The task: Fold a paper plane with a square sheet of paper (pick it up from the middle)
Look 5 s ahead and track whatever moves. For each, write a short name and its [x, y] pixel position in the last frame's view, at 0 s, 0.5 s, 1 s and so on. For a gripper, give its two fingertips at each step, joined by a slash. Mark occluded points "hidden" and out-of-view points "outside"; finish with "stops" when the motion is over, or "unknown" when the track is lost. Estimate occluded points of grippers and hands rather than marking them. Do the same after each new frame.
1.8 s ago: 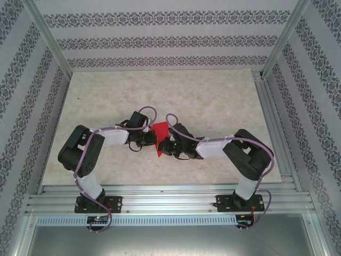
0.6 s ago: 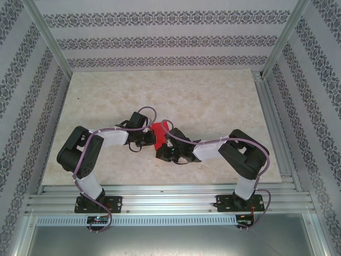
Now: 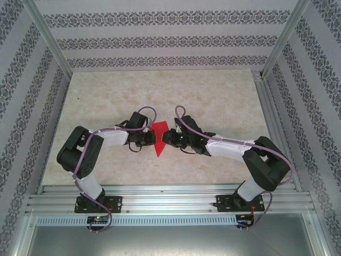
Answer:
robot's left gripper: [154, 142]/[155, 142] [154, 142]/[155, 142] [154, 142]/[154, 142] [150, 144]/[153, 143] [155, 152]/[156, 152] [155, 153]/[156, 153] [155, 153]/[155, 153] stops
robot's right gripper: [162, 140]/[163, 141] [162, 142]/[162, 143] [161, 143]/[161, 143] [160, 144]/[160, 144] [155, 145]/[156, 145] [155, 144]/[156, 144] [162, 139]/[163, 140] [161, 141]/[162, 142] [161, 140]/[162, 140] [164, 136]/[165, 136] [160, 136]/[161, 137]

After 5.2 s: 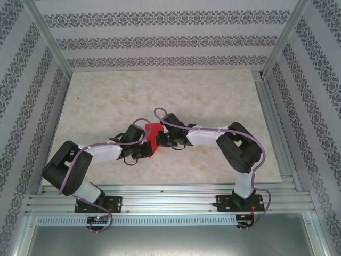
red folded paper: [153, 137] [150, 137] [151, 137] [152, 137] [152, 137] [152, 137] [152, 137] [156, 137] [165, 137] [173, 136] [173, 136]
robot's left gripper: [152, 154]/[152, 153] [151, 154]/[151, 154] [152, 152]/[152, 152] [148, 155]/[151, 154] [144, 145]/[150, 144] [140, 145]/[147, 143] [139, 145]/[146, 144] [136, 142]/[149, 140] [138, 130]/[154, 130] [152, 137]/[164, 143] [161, 136]/[170, 144]
robot's right gripper: [157, 143]/[158, 143] [154, 145]/[155, 145] [159, 139]/[159, 139] [170, 127]/[174, 128] [162, 135]/[169, 137] [156, 138]/[162, 141] [154, 140]/[157, 142] [161, 134]/[161, 134] [172, 127]/[172, 127] [175, 139]/[175, 139] [173, 139]/[173, 139]

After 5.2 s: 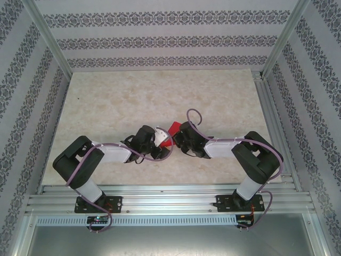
robot's left gripper: [161, 142]/[168, 150] [166, 141]/[170, 146] [167, 143]/[168, 144] [168, 144]/[168, 144] [165, 143]/[166, 143] [163, 144]/[164, 144] [164, 143]/[164, 143] [163, 143]/[164, 143] [163, 143]/[166, 143] stops
robot's right gripper: [173, 139]/[173, 139] [171, 138]/[172, 139] [177, 129]/[181, 135] [178, 136]/[181, 138] [171, 136]/[175, 138] [170, 135]/[175, 139] [169, 134]/[175, 137] [167, 136]/[172, 138] stops

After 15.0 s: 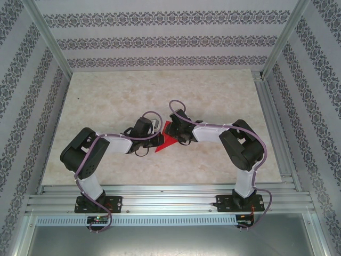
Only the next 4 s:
robot's right gripper: [169, 133]/[176, 137] [169, 133]/[176, 137] [173, 131]/[181, 136] [169, 136]/[169, 136] [166, 139]/[166, 139] [166, 134]/[166, 134] [166, 136]/[166, 136] [169, 136]/[169, 136] [173, 132]/[173, 132]

